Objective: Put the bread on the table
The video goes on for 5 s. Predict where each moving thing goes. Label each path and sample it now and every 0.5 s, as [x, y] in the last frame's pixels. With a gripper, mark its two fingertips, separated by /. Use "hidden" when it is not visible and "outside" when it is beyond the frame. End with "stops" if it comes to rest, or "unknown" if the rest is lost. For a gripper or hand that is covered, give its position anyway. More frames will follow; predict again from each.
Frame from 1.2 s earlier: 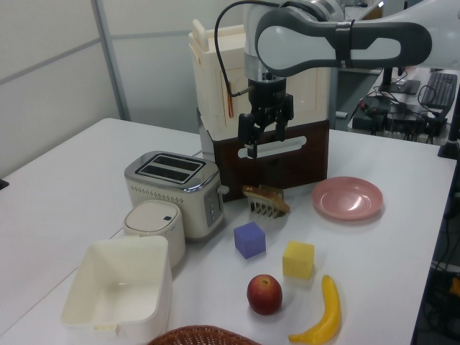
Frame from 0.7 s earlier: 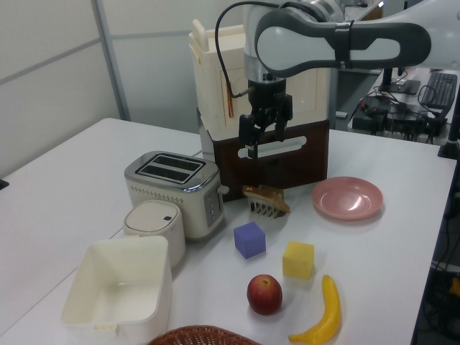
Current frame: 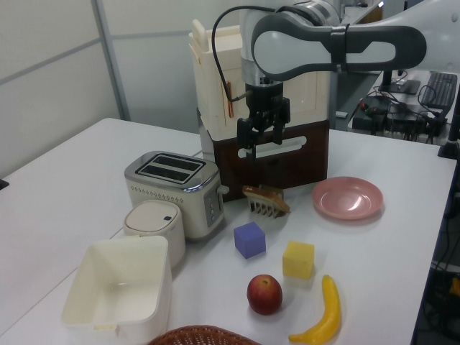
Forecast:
gripper: [278, 144]/[253, 160] [277, 144]/[253, 161] [276, 145]/[252, 162] [254, 185]/[228, 205] [234, 254]/[210, 287] [231, 291]/[209, 333] [223, 316]/outside [224, 308]/outside [259, 334]/outside outside outside

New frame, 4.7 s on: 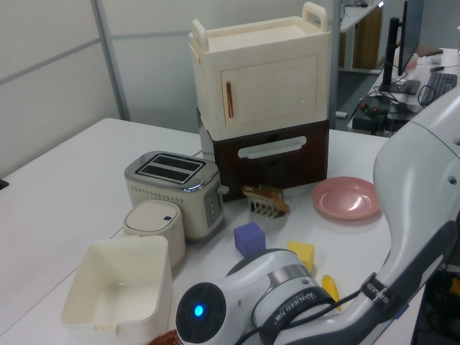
orange striped bread roll: hidden hidden hidden hidden [233, 226] [249, 258] [260, 261] stops
gripper: outside outside outside [247, 289]/[243, 296] [244, 221]/[241, 225] [250, 217]/[232, 237] [253, 207]/[227, 234] [285, 148]/[259, 170] [299, 122]/[272, 136] [286, 133]/[259, 145] [286, 132]/[260, 145]

